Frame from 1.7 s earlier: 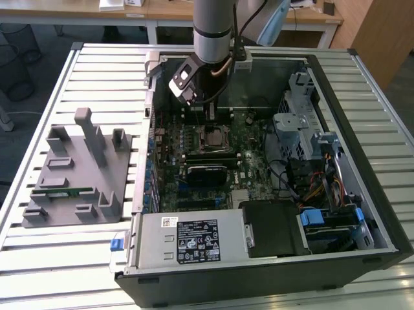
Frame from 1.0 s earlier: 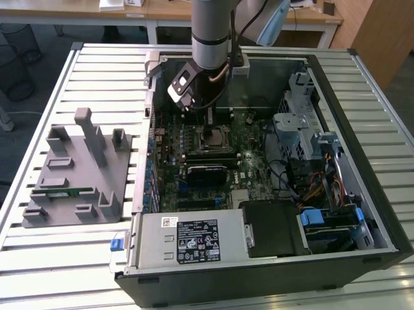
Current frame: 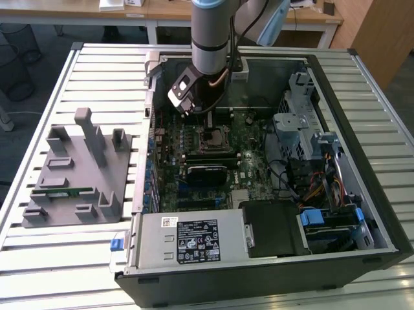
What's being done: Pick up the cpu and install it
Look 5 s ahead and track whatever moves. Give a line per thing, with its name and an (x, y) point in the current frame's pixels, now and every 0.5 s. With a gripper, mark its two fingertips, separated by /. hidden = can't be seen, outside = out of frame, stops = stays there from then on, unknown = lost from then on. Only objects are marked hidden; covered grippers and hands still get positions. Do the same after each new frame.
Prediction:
black robot gripper: (207, 138)/(207, 140) (208, 137)/(208, 140) (208, 136)/(208, 139) (208, 134)/(208, 136) (209, 130)/(209, 133) (211, 131)/(211, 133) (212, 131)/(212, 134) (214, 131)/(214, 134) (216, 131)/(216, 134) (217, 127)/(217, 130) (217, 123)/(217, 125)

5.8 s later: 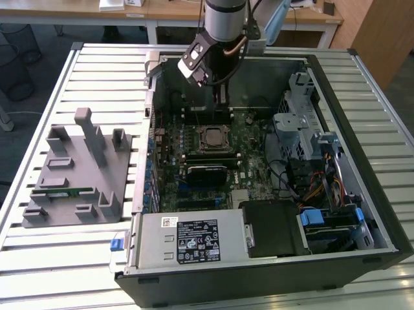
black robot gripper: (218, 116)/(218, 118) (219, 105)/(219, 108) (220, 98)/(220, 101) stops

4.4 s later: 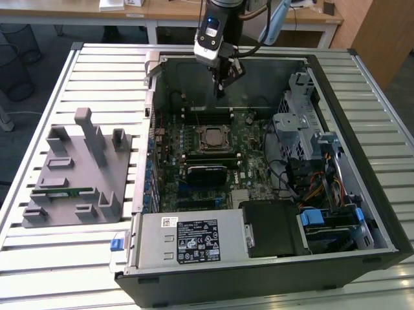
black robot gripper: (221, 97)/(219, 99) (221, 97)/(219, 99) (220, 98)/(218, 99) (220, 98)/(218, 99) (220, 98)/(217, 99) (220, 99)/(217, 100) (219, 99)/(217, 100) (219, 100)/(217, 101) (219, 100)/(216, 101) (217, 101)/(214, 101) (213, 102)/(210, 102)

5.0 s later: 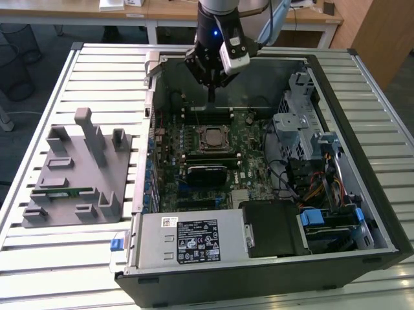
black robot gripper: (213, 102)/(210, 102) (205, 104)/(203, 104) (199, 105)/(196, 105) (194, 107)/(191, 107) (193, 111)/(191, 111) (191, 111)/(188, 111) (190, 110)/(187, 110) (190, 110)/(188, 110) (193, 109)/(190, 109) (196, 108)/(193, 108) (199, 108)/(196, 108)

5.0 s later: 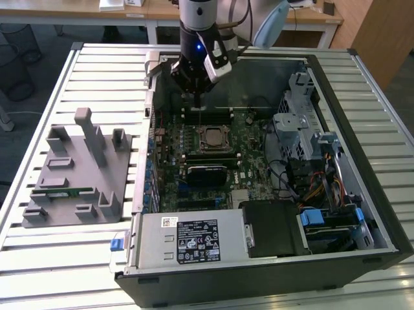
thin metal socket lever: (200, 113) (205, 115) (211, 119) stops
black robot gripper: (199, 108)/(196, 108) (203, 108)/(200, 108) (205, 109)/(202, 109) (205, 111)/(202, 111) (206, 112)/(204, 112) (209, 114)/(206, 114) (210, 115)/(207, 115) (211, 116)/(209, 116) (212, 117)/(210, 117) stops

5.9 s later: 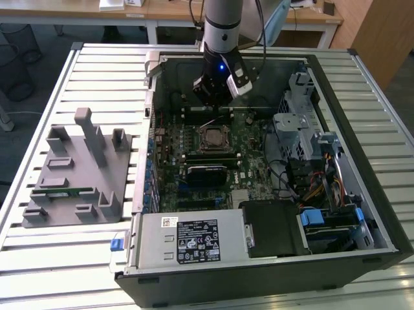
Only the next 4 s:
black robot gripper: (217, 119)/(215, 119) (218, 121)/(216, 121) (220, 123)/(217, 123) (221, 125)/(218, 125) (220, 126)/(218, 126) stops

